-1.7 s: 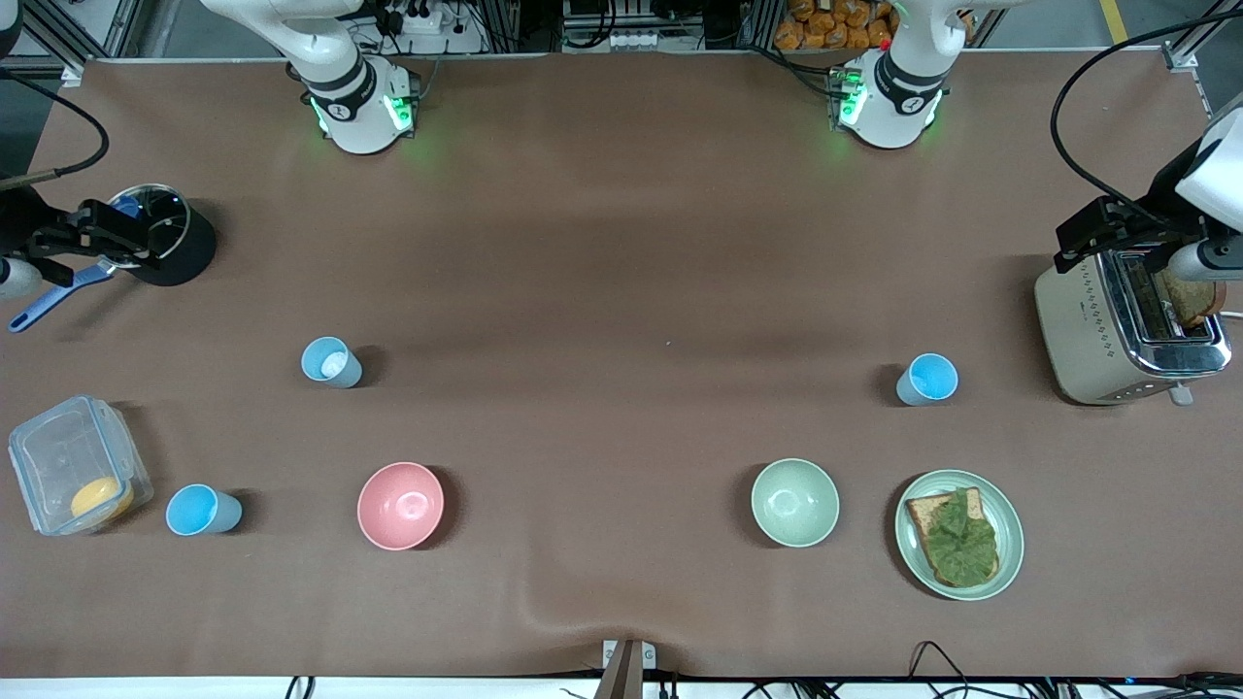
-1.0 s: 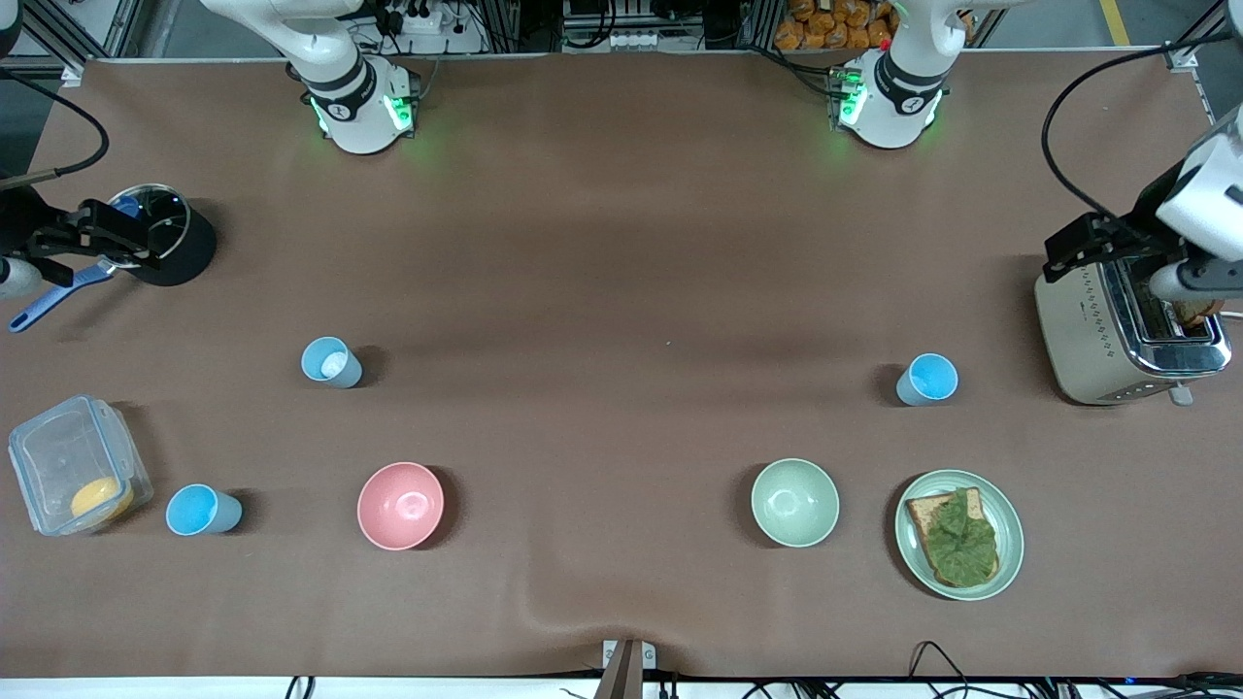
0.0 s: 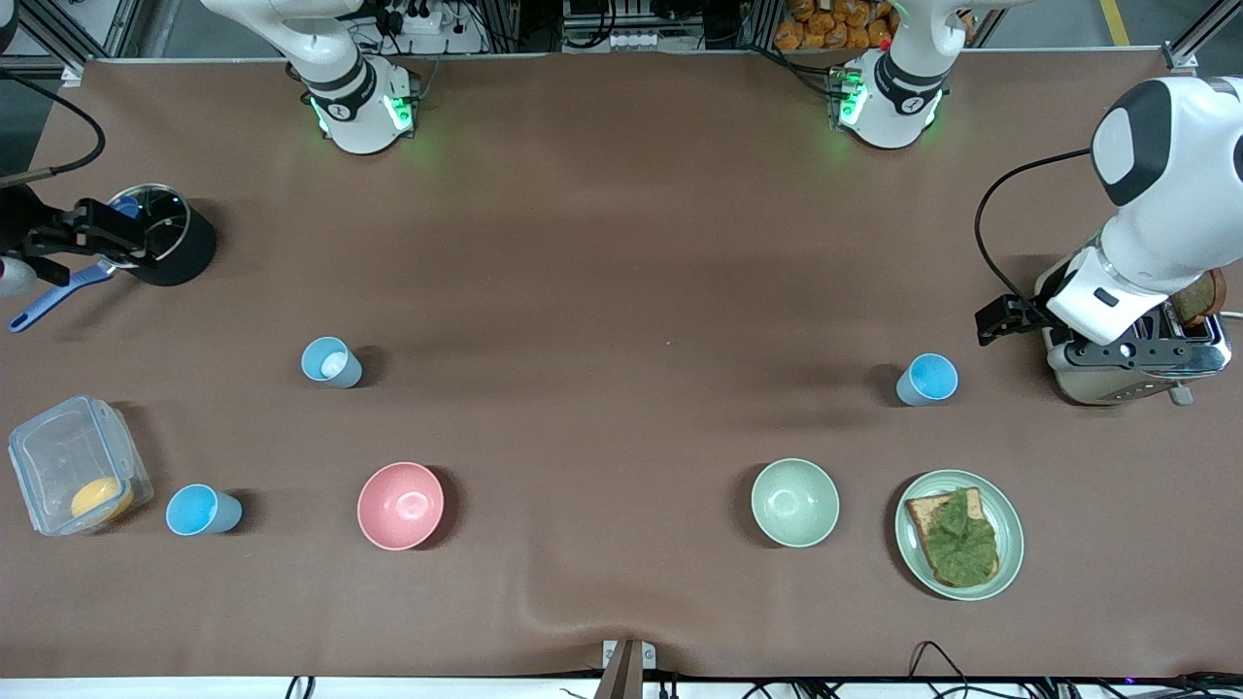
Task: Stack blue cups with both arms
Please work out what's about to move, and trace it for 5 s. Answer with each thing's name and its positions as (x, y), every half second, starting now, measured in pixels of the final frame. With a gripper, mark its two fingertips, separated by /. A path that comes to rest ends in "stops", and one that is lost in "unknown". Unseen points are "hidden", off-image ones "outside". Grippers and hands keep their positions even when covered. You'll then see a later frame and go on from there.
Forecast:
pale blue cup: (332, 361) (332, 361) (332, 361) (332, 361) (332, 361) (332, 361) (332, 361) (332, 361) (336, 358) (368, 360) (497, 335)
robot's left gripper: (985, 341)/(1052, 339) (984, 343)/(1047, 340) (966, 346)/(1026, 342) (952, 365)/(1008, 361) (936, 374)/(990, 370) (928, 380)/(980, 376) (931, 381)/(966, 378) (942, 381)/(945, 381) (944, 384)/(945, 384) (954, 397)/(956, 397) (948, 401)/(950, 401)
robot's right gripper: (71, 278)/(152, 263) (52, 279)/(131, 268) (115, 320)/(184, 310) (153, 351)/(218, 342) (218, 366)/(275, 359) (250, 357)/(302, 351) (269, 362)/(319, 356) (286, 364)/(324, 360) (315, 363)/(318, 362) (336, 368)/(338, 368) (462, 340)/(464, 340)

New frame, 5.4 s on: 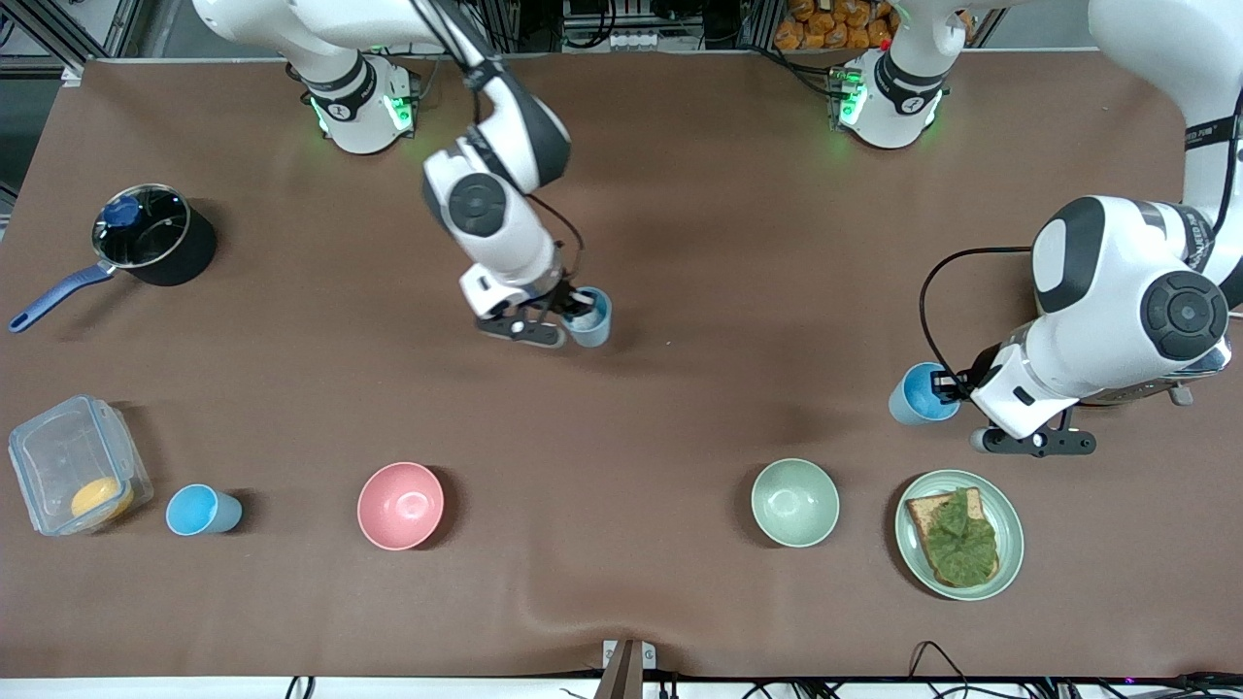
pale blue cup: (588, 317) (610, 327) stops
bright blue cup: (923, 392) (895, 391) (838, 379) (763, 364) (682, 346) (641, 336) (621, 330) (606, 326) stops
robot's left gripper: (946, 398)/(948, 398) (919, 395)/(921, 395) (856, 380)/(858, 380) (783, 362)/(785, 361) (695, 342)/(697, 341) (653, 327)/(654, 326) (631, 317)/(633, 316) (625, 314)/(626, 313) (613, 323)/(636, 314) (668, 377)/(724, 351) (860, 386)/(926, 360)
robot's right gripper: (564, 316)/(566, 317) (593, 323)/(595, 324) (579, 329)/(604, 336) (515, 338)/(561, 350) (395, 331)/(454, 340) (223, 271)/(290, 271) (141, 269)/(212, 261) (87, 270)/(165, 261) (82, 267)/(160, 262) (67, 252)/(145, 254) (68, 255)/(147, 256)

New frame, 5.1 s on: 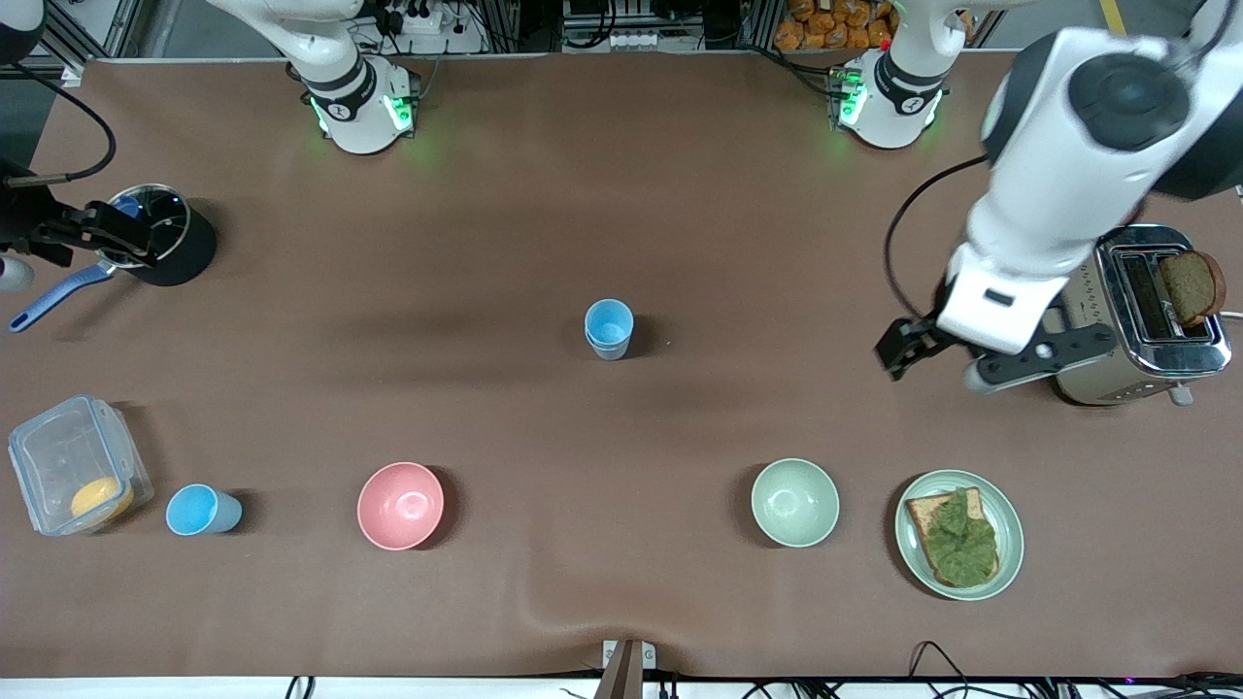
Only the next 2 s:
robot's left gripper: (894, 375)/(964, 354) (1002, 283)/(1089, 276) (1019, 244)/(1104, 235) (1052, 210)/(1136, 201) (1042, 216)/(1124, 207)

